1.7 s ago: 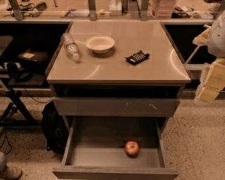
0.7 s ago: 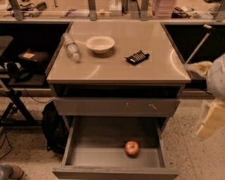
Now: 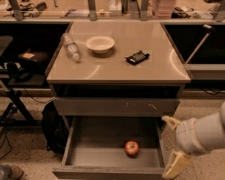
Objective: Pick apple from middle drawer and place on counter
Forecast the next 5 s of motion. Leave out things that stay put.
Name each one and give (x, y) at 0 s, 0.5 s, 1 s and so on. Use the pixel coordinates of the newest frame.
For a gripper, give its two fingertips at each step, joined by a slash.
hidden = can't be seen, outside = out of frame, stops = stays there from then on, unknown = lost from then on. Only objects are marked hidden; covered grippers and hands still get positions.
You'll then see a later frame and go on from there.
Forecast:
robot gripper: (162, 118)/(165, 177) (149, 136)/(149, 179) (144, 145)/(143, 179) (141, 144)/(141, 177) (137, 136)/(135, 169) (137, 135)/(134, 170) (135, 137)/(129, 176) (134, 138)/(126, 179) (134, 136)/(126, 177) (135, 133)/(126, 174) (136, 133)/(128, 174)

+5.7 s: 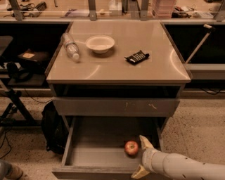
robot gripper: (140, 136)/(132, 177) (148, 135)/(137, 176) (150, 135)/(138, 175) (149, 122)/(138, 163) (145, 110)/(133, 153) (151, 110)/(137, 152) (160, 110)/(141, 152) (159, 121)/(143, 160) (164, 126)/(147, 163) (154, 123)/(140, 161) (137, 124)/(128, 162)

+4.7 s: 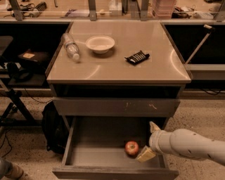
robot gripper: (150, 122)/(137, 160) (137, 124)/(128, 162) (138, 124)/(129, 162) (139, 124)/(129, 159) (140, 124)/(129, 156) (131, 127)/(122, 157) (129, 127)/(120, 158) (135, 129)/(126, 157) (134, 132)/(125, 156) (132, 135)/(124, 155) (132, 136)/(126, 154)

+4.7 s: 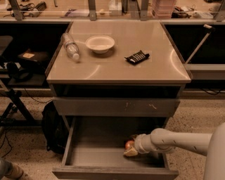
red apple: (132, 147) (134, 146) (144, 136) (157, 120) (171, 102) (181, 90) (172, 71) (158, 46) (146, 45) (137, 52) (136, 53)
robot gripper: (131, 136)/(124, 154) (133, 136)/(126, 153) (142, 127)/(135, 143) (155, 112)/(148, 128) (168, 93)/(160, 111) (177, 81)/(169, 99) (170, 61)/(160, 83) (158, 35)/(148, 60) (145, 38)/(139, 58) (136, 47)/(133, 63) (135, 48)/(132, 63)

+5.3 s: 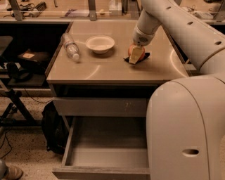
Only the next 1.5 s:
robot gripper: (135, 48)/(132, 63) (136, 46)/(132, 65) (136, 44)/(132, 66) (136, 43)/(132, 67)

